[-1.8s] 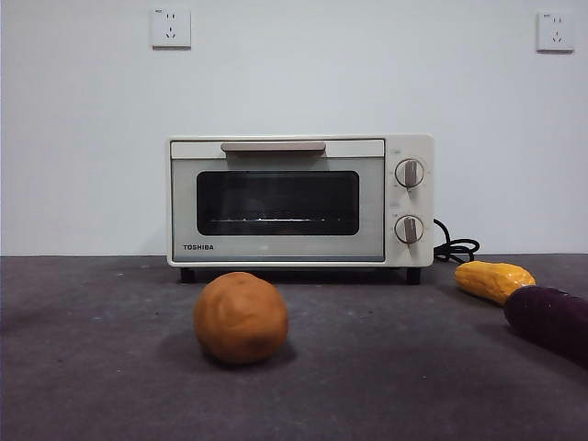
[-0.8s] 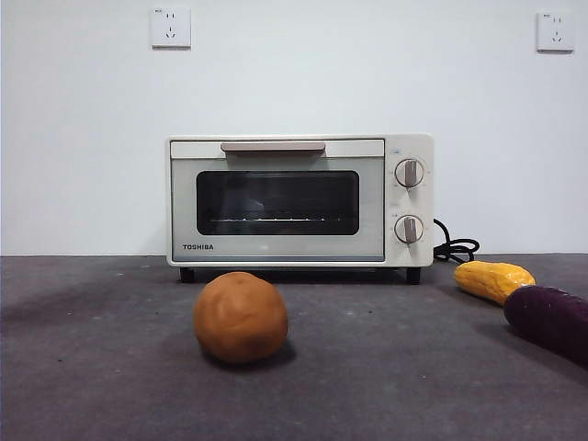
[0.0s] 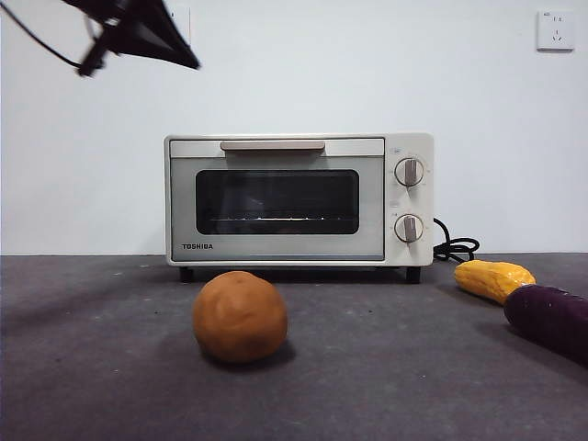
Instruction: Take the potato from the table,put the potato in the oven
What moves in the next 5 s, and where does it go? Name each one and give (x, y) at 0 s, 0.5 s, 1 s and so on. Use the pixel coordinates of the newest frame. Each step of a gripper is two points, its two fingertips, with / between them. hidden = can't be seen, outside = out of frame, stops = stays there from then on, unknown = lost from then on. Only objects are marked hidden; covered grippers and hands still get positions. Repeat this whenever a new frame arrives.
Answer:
oven door with glass window: (277, 200) (277, 200) (277, 200) (277, 200) (276, 200) (275, 201) (274, 203) (268, 242) (266, 265) stops
left gripper: (197, 68)/(199, 65) (228, 111)/(230, 109) (238, 136)/(241, 135) (238, 143)/(242, 141) (239, 147)/(242, 145) (239, 153)/(242, 152) (237, 161)/(240, 160) (217, 245)/(221, 245) (231, 259)/(236, 259) outside outside

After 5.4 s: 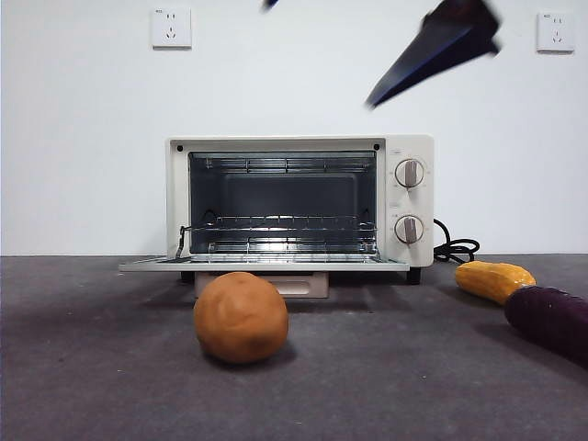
brown potato: (241, 318) (241, 318) (241, 318) (241, 318) (226, 188) (241, 114) (255, 153) (264, 188) (279, 201) (271, 204) (270, 205)
right gripper: (265, 9)/(368, 107) (192, 197)/(307, 228) (180, 302)/(295, 297) (193, 331)/(289, 321) (188, 197)/(266, 195) (212, 121)/(272, 125) (231, 160)/(280, 165) (242, 194)/(286, 199) (258, 207)/(300, 211) (248, 215)/(321, 222) (311, 96)/(378, 106)

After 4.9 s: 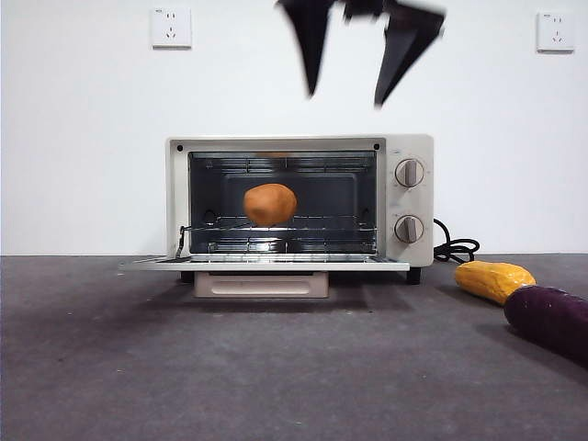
brown potato: (270, 205) (270, 205) (270, 205) (270, 205) (270, 205) (271, 201) (272, 196) (273, 194) (274, 192) (275, 194) (276, 200)
oven door with glass window: (266, 267) (266, 267) (266, 267) (266, 267) (266, 267) (268, 257) (270, 238) (272, 220) (274, 204) (275, 200) (277, 200)
left gripper: outside (113, 42)/(120, 39) (113, 198)/(118, 195) (86, 267)/(91, 264) (112, 289)/(115, 287) (130, 273)/(133, 270) (145, 250)/(148, 247) (157, 217)/(160, 214) (167, 182)/(170, 180) (170, 165)/(173, 163) (176, 141)/(178, 139)

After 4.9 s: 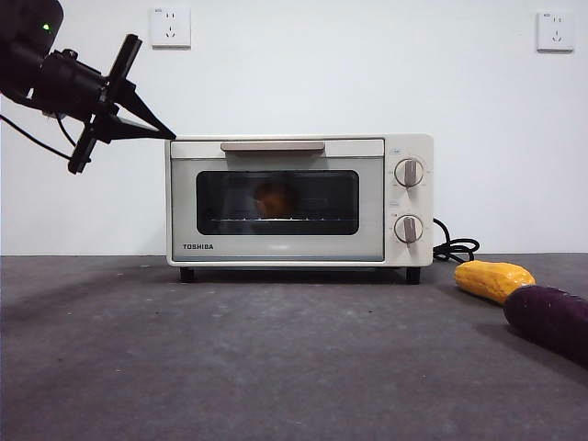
left gripper: (174, 139)/(175, 137) (185, 150)/(188, 148) (190, 147)/(193, 144) outside outside outside outside outside outside outside outside

